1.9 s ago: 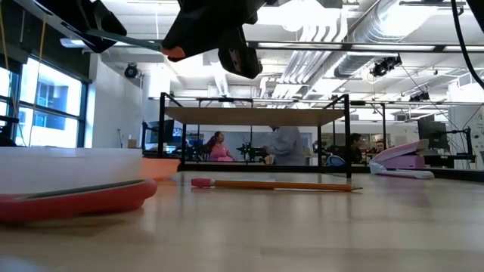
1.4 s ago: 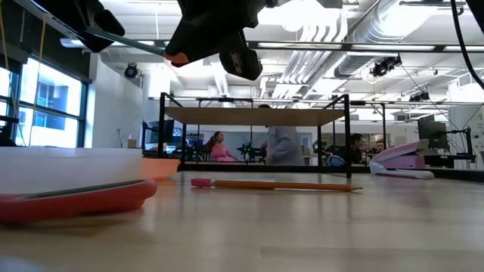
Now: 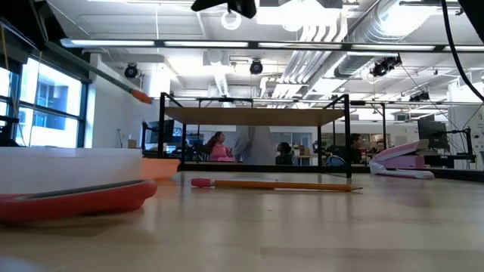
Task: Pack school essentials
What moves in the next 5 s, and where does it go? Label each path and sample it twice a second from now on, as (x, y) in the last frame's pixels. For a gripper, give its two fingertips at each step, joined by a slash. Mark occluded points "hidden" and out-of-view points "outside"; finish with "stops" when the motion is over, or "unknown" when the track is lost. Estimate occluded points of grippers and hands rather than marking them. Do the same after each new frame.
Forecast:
green pencil with orange eraser: (91, 68) (69, 100) (45, 120) hidden hidden hidden hidden hidden hidden hidden hidden
robot's left gripper: (42, 46)/(41, 44) (10, 78)/(8, 76) outside (6, 113)/(3, 109) outside (31, 79)/(23, 67) (63, 55)/(55, 42) (73, 52)/(63, 39) (91, 62)/(85, 51) (97, 65)/(92, 56) (98, 64)/(94, 55)
robot's right gripper: outside/(193, 10) (202, 8)/(210, 22) (208, 20)/(216, 32) (211, 22)/(218, 34) (222, 27)/(228, 39) (242, 56)/(247, 66) (241, 89)/(247, 99) (184, 88)/(193, 99) (261, 125)/(265, 130) (317, 138)/(313, 141) (311, 175)/(307, 175)

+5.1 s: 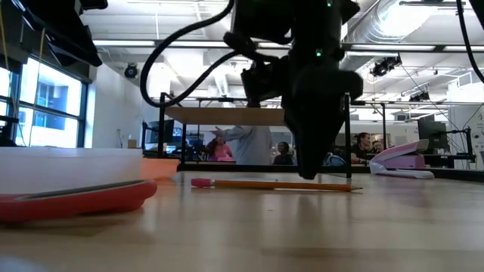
yellow pencil with pink eraser: (276, 185) (276, 185) (276, 185) (277, 185) (279, 185) (275, 174) (233, 115) (197, 75) (175, 51) hidden hidden
robot's left gripper: (101, 63)/(96, 53) (103, 61)/(99, 50) (105, 61)/(102, 51) (103, 61)/(100, 50) (101, 60)/(96, 49) (97, 67)/(91, 50) (106, 57)/(99, 37) (100, 55)/(89, 33) (89, 51)/(70, 24) (113, 15)/outside outside
robot's right gripper: (307, 180)/(304, 178) (302, 201)/(301, 198) (304, 201)/(304, 201) (307, 202)/(307, 202) (304, 193)/(304, 193) (310, 189)/(310, 189) (239, 111)/(239, 111) (200, 78)/(200, 78) (172, 45)/(172, 45) outside outside

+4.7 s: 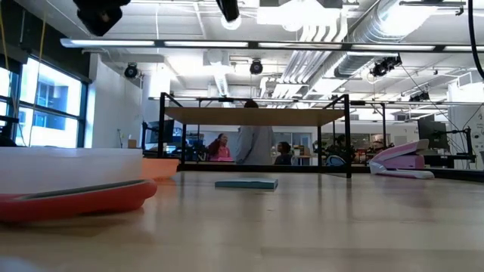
yellow pencil with pink eraser: hidden hidden hidden hidden hidden (118, 9) (62, 32) (43, 35) (43, 69) (43, 105) hidden
robot's left gripper: outside outside outside outside outside outside (88, 8)/(85, 5) (36, 52)/(34, 49) (29, 91)/(26, 89) (21, 129)/(18, 128) (27, 133)/(19, 131)
robot's right gripper: outside outside outside outside outside outside outside (195, 5)/(206, 24) (205, 25)/(214, 41) (213, 34)/(222, 48) (212, 34)/(221, 47)

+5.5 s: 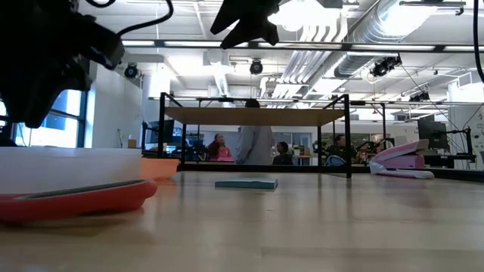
robot's left gripper: (33, 127)/(19, 123) (38, 121)/(29, 120) (14, 124)/(14, 124) outside outside outside (9, 91)/(9, 91) (93, 10)/(91, 1) (103, 16)/outside (98, 12)/outside (93, 22)/(85, 7)
robot's right gripper: (212, 34)/(221, 48) (213, 34)/(221, 48) (216, 38)/(225, 51) (218, 40)/(226, 52) (219, 41)/(227, 53) (220, 44)/(228, 55) (222, 37)/(230, 51) outside/(210, 23) outside outside outside

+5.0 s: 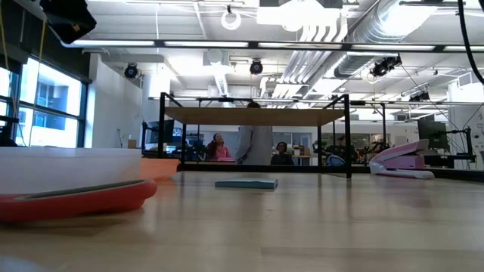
red-handled scissors: (60, 202) (60, 202) (60, 202) (60, 202) (61, 202) (61, 201) (62, 199) (64, 196) (62, 175) (54, 127) (44, 54)
robot's left gripper: (93, 22)/(85, 7) (93, 29)/(85, 15) (93, 30)/(85, 16) (95, 31)/(88, 18) (95, 31)/(88, 18) (95, 31)/(88, 18) (96, 31)/(88, 18) (94, 33)/(87, 21) (92, 37)/(84, 25) (76, 57)/(69, 48) (76, 58)/(70, 48)
robot's right gripper: outside outside/(113, 29) (90, 95)/(122, 136) (85, 144)/(114, 161) (97, 188)/(111, 185) (90, 183)/(105, 185) (100, 198)/(112, 196) (114, 223)/(120, 219) (115, 228)/(116, 227) (76, 139)/(80, 143) (50, 51)/(56, 56)

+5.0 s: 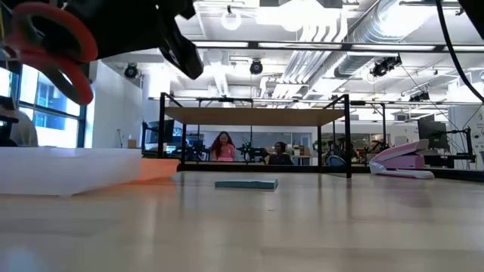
red-handled scissors: (44, 54) (65, 69) (59, 100) (59, 116) (61, 128) (62, 151) (64, 174) stops
robot's left gripper: (76, 58)/(70, 48) (80, 57)/(74, 48) (80, 57)/(75, 48) (81, 56)/(75, 47) (81, 56)/(75, 46) (74, 55)/(67, 45) (68, 54)/(61, 43) (64, 53)/(56, 41) (83, 31)/(73, 16) (86, 27)/(76, 11) (84, 28)/(71, 12)
robot's right gripper: (50, 51)/(56, 56) (67, 65)/(71, 68) (64, 94)/(68, 97) (64, 119)/(68, 122) (64, 117)/(78, 129) (65, 103)/(85, 122) (91, 76)/(112, 95) (136, 29)/(155, 48) (222, 21)/(233, 31) (269, 35)/(276, 41) (293, 18)/(301, 24)

